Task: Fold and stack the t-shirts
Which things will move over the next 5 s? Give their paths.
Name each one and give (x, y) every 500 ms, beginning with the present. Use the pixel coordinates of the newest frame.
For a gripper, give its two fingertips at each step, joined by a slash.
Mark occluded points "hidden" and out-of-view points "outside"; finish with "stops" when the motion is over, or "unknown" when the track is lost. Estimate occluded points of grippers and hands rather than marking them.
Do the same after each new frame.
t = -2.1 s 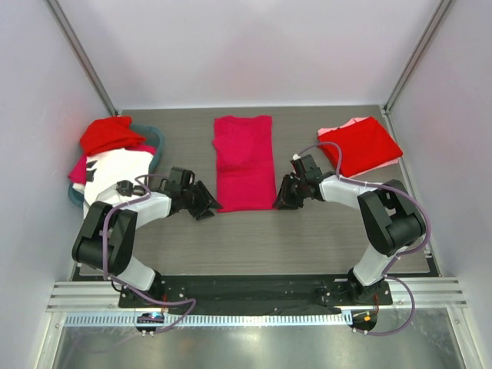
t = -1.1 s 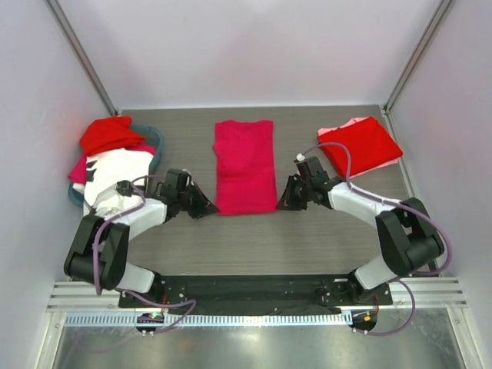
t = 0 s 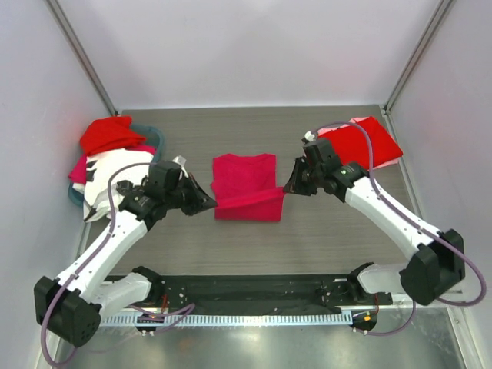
magenta t-shirt: (247, 188) (244, 185) (245, 183) (243, 174) (240, 164) stops
robot's left gripper: (215, 203)/(215, 203) (211, 181)/(211, 181) (215, 166)/(215, 166) (214, 158)/(214, 158) (202, 145)/(213, 128) (205, 147)/(215, 134) (209, 151)/(215, 143) (212, 152)/(217, 147) (214, 154)/(218, 148) stops
robot's right gripper: (286, 190)/(286, 190) (281, 170)/(281, 170) (280, 159)/(280, 159) (276, 150)/(276, 150) (263, 131)/(278, 138) (266, 139)/(279, 145) (263, 141)/(273, 145) (294, 151)/(303, 152) (327, 174)/(335, 175) (363, 181)/(368, 189) (366, 174)/(367, 180)

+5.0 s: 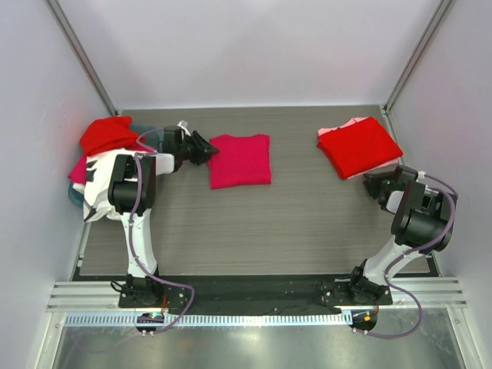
magenta t-shirt: (239, 161) (239, 161) (240, 161) (241, 162) (241, 162) (241, 162) (241, 162) (241, 162) (241, 164) (244, 179) (297, 172)
folded red t-shirt: (360, 147) (360, 147) (362, 168) (361, 176) stops
folded light pink t-shirt: (359, 147) (359, 147) (361, 168) (361, 176) stops
robot's left gripper: (214, 156)/(219, 151) (215, 156)/(219, 151) (215, 156)/(219, 152) (216, 158)/(221, 153) (210, 158)/(220, 149) (206, 152)/(216, 144) (208, 150)/(215, 145) (210, 149)/(215, 145) (214, 145)/(214, 145) (220, 156)/(220, 156) (256, 163)/(256, 163)
robot's right gripper: (366, 175)/(367, 182) (369, 169)/(369, 170) (364, 194)/(364, 195) (373, 181)/(375, 192) (307, 149)/(320, 161) (273, 145)/(287, 152) (265, 141)/(277, 146) (260, 141)/(269, 144) (260, 141)/(261, 141) (271, 158)/(271, 158) (329, 146)/(330, 146)

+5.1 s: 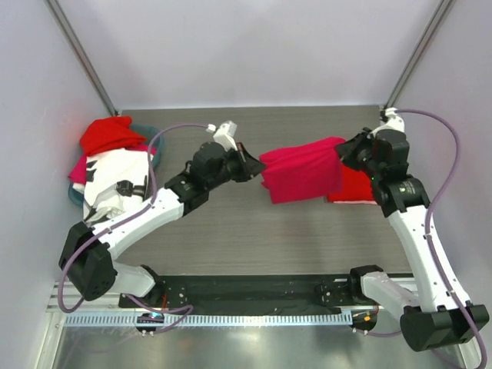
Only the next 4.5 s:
magenta t-shirt: (304, 171) (350, 186) (374, 186) (374, 180) (370, 175) (368, 171) (365, 176) stops
robot's left gripper: (265, 165)/(265, 165) (327, 178)/(327, 178) (351, 167)/(351, 167) (346, 162)/(346, 162) (341, 153)/(341, 153) (338, 144)/(338, 144) (304, 146)/(321, 140) (254, 132)/(276, 125) (200, 200)/(224, 195) (191, 212)/(216, 211)
robot's right gripper: (339, 147)/(340, 147) (401, 169)/(402, 170) (422, 164)/(423, 164) (417, 162)/(418, 163) (411, 157)/(411, 157) (403, 148)/(403, 149) (397, 125)/(412, 141) (341, 134)/(359, 143) (307, 193)/(329, 194) (308, 199)/(331, 202)

